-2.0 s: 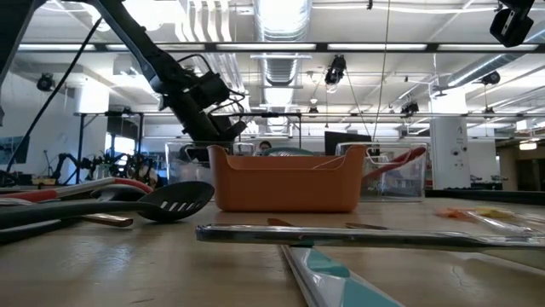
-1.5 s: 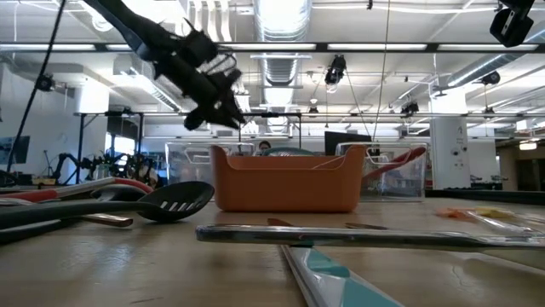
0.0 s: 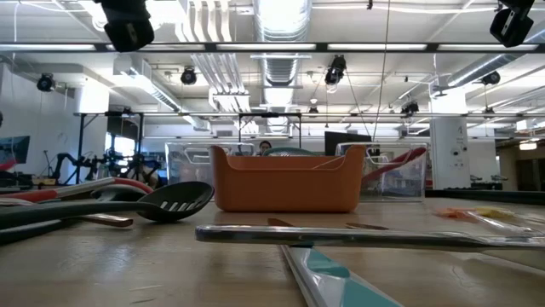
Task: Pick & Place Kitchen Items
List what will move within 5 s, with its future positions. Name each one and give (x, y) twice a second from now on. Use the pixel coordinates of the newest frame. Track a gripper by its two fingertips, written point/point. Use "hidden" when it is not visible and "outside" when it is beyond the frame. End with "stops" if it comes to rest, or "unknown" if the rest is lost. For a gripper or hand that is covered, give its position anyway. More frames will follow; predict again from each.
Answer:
shiny metal serving spoon: (60, 211) (60, 211) (60, 211) (60, 211) (60, 211) (61, 210) (64, 210) (66, 210) (56, 194) (89, 93) (162, 25)
robot's left gripper: (145, 14)/outside (74, 54)/(55, 36) (41, 114)/(17, 100) (48, 132)/(23, 123) (36, 160)/(11, 153) (54, 175)/(19, 166) (48, 198)/(7, 192) (49, 213)/(20, 211) (41, 201)/(30, 200) (96, 74)/(87, 69) outside

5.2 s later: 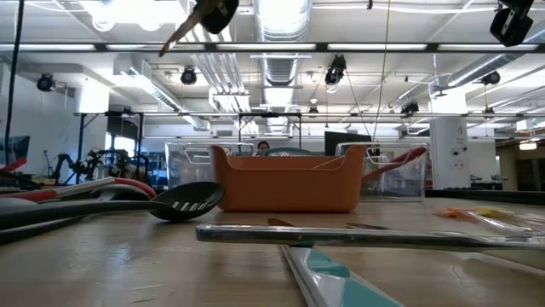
shiny metal serving spoon: (193, 20) (242, 10) (262, 4) hidden hidden hidden hidden hidden (373, 10) (369, 35) (328, 73)
robot's left gripper: outside outside outside outside outside outside outside outside (247, 10)/outside (240, 6)/outside (241, 6)/outside
robot's right gripper: outside outside outside outside outside outside outside outside outside (327, 31)/(328, 33) (300, 90)/(300, 90)

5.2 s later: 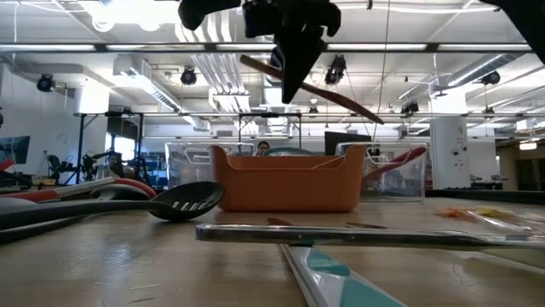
shiny metal serving spoon: (312, 89) (302, 107) (308, 131) (309, 141) (305, 153) (287, 179) stops
robot's left gripper: (241, 6)/outside outside outside outside outside outside outside outside outside (216, 3)/outside (203, 34)/(203, 18)
robot's right gripper: (286, 108)/(286, 108) (279, 126)/(279, 126) (292, 151)/(291, 151) (291, 181)/(291, 181) (289, 181)/(289, 181) (292, 168)/(290, 169) (293, 94)/(294, 101) (368, 22)/(371, 26) (430, 4)/(433, 11) (438, 35)/(438, 35) (505, 57)/(518, 63)

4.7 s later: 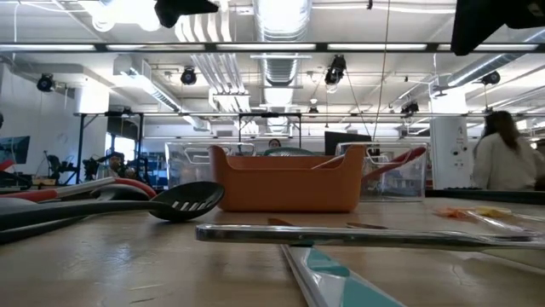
robot's left gripper: (216, 13)/outside (203, 34)/(203, 17) (207, 29)/(207, 12) stops
robot's right gripper: (456, 54)/(458, 55) outside outside outside outside outside outside outside outside outside outside

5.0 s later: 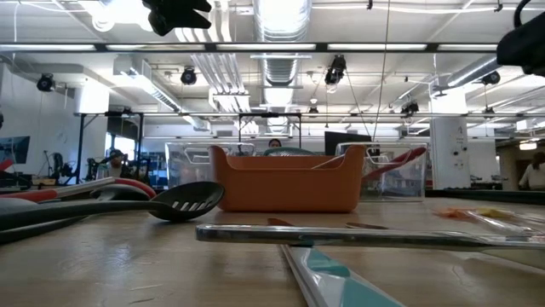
wooden-handled metal spatula: hidden hidden hidden hidden (534, 206) (534, 194) (531, 164) (496, 55) hidden hidden hidden
robot's left gripper: (209, 27)/(209, 11) (210, 25)/(211, 10) (212, 26)/(213, 11) (212, 26)/(213, 9) (212, 26)/(214, 8) (212, 26)/(214, 9) (212, 26)/(214, 8) (220, 26)/(220, 2) outside outside outside
robot's right gripper: outside outside outside outside outside outside outside (480, 57)/(486, 60) outside outside outside

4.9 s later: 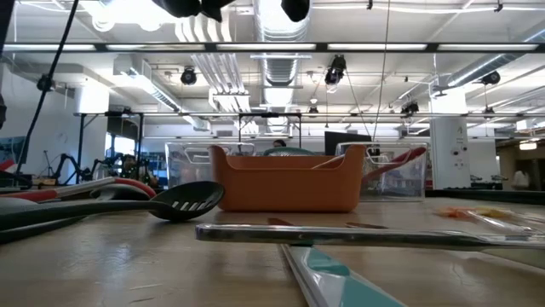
wooden-handled metal spatula: hidden hidden hidden hidden (194, 67) (187, 112) (197, 134) (199, 144) (195, 153) stops
robot's left gripper: outside outside outside outside (193, 81)/(197, 77) (189, 126)/(194, 122) (197, 141)/(202, 138) (195, 151)/(200, 148) (190, 155)/(206, 147) (206, 123)/(223, 108) (213, 59)/(224, 43)

